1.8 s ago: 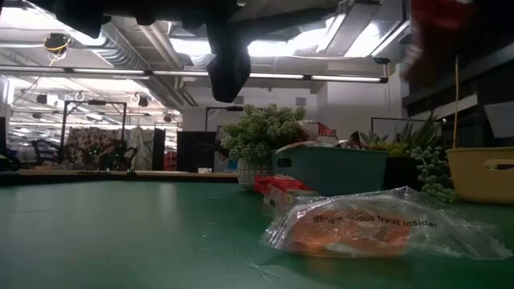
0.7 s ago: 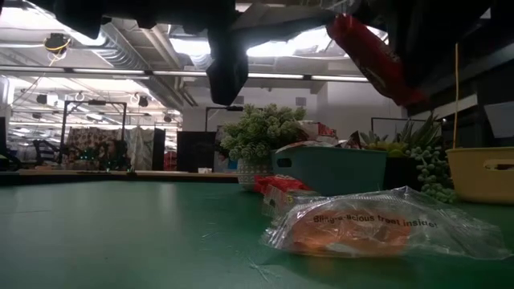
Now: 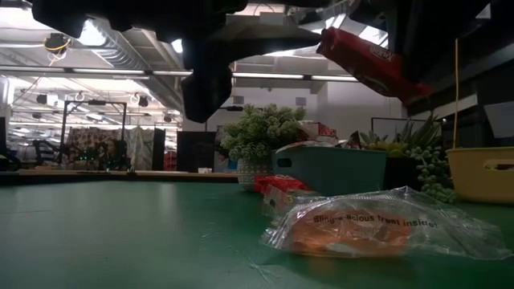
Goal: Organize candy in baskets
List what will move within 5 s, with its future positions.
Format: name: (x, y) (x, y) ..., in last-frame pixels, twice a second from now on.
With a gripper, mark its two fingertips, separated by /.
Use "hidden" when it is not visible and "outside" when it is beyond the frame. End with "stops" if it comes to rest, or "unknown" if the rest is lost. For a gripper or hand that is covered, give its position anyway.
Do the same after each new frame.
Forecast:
red KitKat packet: (372, 65) (369, 62) (357, 52) (364, 53) (364, 57) (365, 61) (363, 59) (355, 56) (356, 58) (360, 62) hidden
robot's left gripper: (319, 34)/(325, 2) (318, 33)/(325, 1) (318, 35)/(325, 3) (318, 36)/(325, 5) (312, 54)/(319, 25) (312, 61)/(319, 33) (311, 70)/(321, 35) (312, 69)/(320, 39) (314, 60)/(318, 45) (309, 40)/(311, 21) outside
robot's right gripper: (406, 70)/(398, 73) (405, 66)/(397, 70) (385, 59)/(378, 63) (401, 53)/(394, 59) (404, 52)/(396, 59) (420, 47)/(410, 55) (418, 43)/(408, 51) (396, 43)/(388, 51) (396, 43)/(388, 51) (483, 54)/(435, 79) outside/(464, 88)

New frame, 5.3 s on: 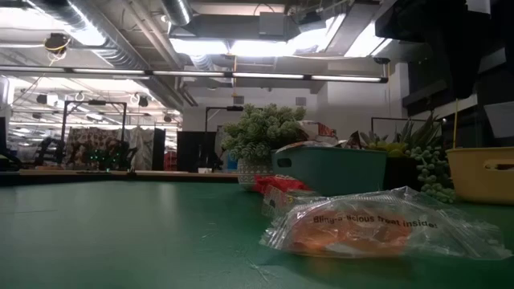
red KitKat packet: hidden hidden hidden hidden hidden hidden (465, 140) (485, 176) (498, 198) stops
robot's left gripper: outside outside outside outside/(6, 17) (10, 49)/(20, 20) outside outside (205, 1)/outside outside (210, 0)/outside (213, 3)/outside
robot's right gripper: outside/(464, 88) outside/(463, 88) outside outside outside outside (456, 16)/(446, 19) (459, 8)/(450, 12) outside/(463, 117) outside/(465, 192) outside/(511, 202)

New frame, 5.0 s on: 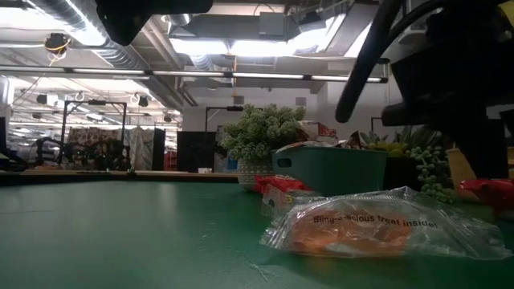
red KitKat packet: (496, 195) (464, 181) (321, 42) (303, 37) (284, 33) (266, 28) hidden hidden hidden hidden hidden
robot's left gripper: (213, 3)/outside (216, 6)/outside (229, 20)/outside (233, 14)/outside (233, 9)/outside (248, 31)/outside (252, 20)/(258, 1) (249, 15)/(253, 1) outside outside outside
robot's right gripper: outside/(511, 202) (494, 194)/(475, 193) (336, 60)/(330, 62) (266, 24)/(265, 27) (269, 26)/(269, 29) (269, 27)/(270, 31) (269, 26)/(270, 31) (280, 0)/(277, 24) outside outside/(319, 6) outside/(319, 8)

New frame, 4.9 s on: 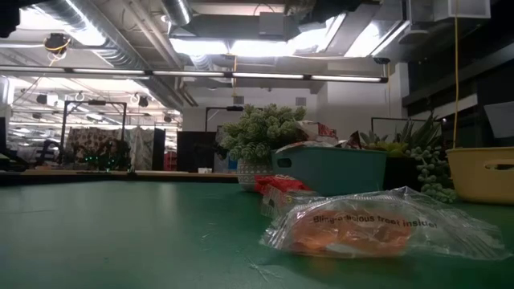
green candy in clear wrapper: (408, 206) (408, 206) (408, 206) (419, 208) (445, 178) (483, 133) (505, 115) (501, 112) hidden hidden hidden
robot's left gripper: outside outside outside outside outside outside (189, 28)/outside (280, 9)/outside (278, 130)/(288, 115) (277, 168)/(287, 160) (311, 211)/(327, 218)
robot's right gripper: outside/(319, 6) (397, 69)/(357, 84) (405, 163)/(358, 159) (430, 213)/(378, 207) (417, 202)/(414, 202) (483, 116)/(476, 117) (509, 105)/(506, 105) (502, 106)/(492, 105) (505, 107)/(477, 106) (490, 105)/(463, 106) (488, 104)/(461, 106)

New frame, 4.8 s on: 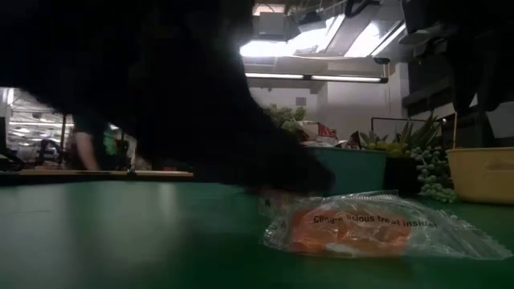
green candy in clear wrapper: (328, 207) (328, 207) (325, 206) (352, 135) (381, 93) (387, 82) (386, 78) (410, 101) (454, 137) (501, 144) (486, 103)
orange candy in clear wrapper: (376, 230) (376, 223) (355, 225) (364, 230) stops
robot's left gripper: (312, 184)/(327, 180) (303, 217)/(317, 226) (311, 215)/(314, 216) (343, 140)/(343, 139) (373, 99)/(373, 98) (386, 71)/(387, 71) (386, 72)/(386, 71) (383, 75)/(391, 61) (376, 87)/(399, 50) stops
robot's right gripper: (490, 105)/(463, 106) (482, 102)/(456, 105) (441, 54)/(416, 74) (412, 0)/(386, 37) outside/(390, 32) (437, 41)/(401, 71) (427, 63)/(414, 73) (429, 68)/(427, 69) (497, 118)/(496, 118) outside (510, 83)/(509, 83)

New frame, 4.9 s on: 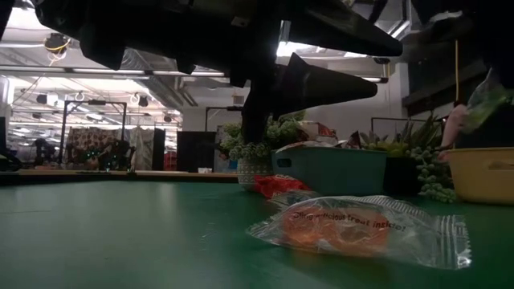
clear candy packet with colorful label: (300, 200) (300, 200) (300, 200) (300, 200) (300, 200) (300, 200) (300, 200) (302, 200) (311, 199) (325, 198) (337, 198)
robot's left gripper: (377, 86)/(398, 50) (373, 100)/(394, 67) (360, 130)/(381, 104) (334, 183)/(354, 165) (298, 155)/(313, 141) (272, 179)/(286, 172) (281, 204)/(297, 201) (291, 205)/(309, 200) (293, 204)/(301, 203) (298, 202)/(298, 202) (318, 187)/(318, 187)
robot's right gripper: outside outside/(502, 83) outside/(484, 87) (504, 82)/(473, 87) (504, 82)/(473, 87) (496, 81)/(466, 87) (493, 80)/(463, 87) (468, 70)/(440, 80) (443, 52)/(415, 66) (443, 52)/(415, 66) (428, 39)/(402, 55)

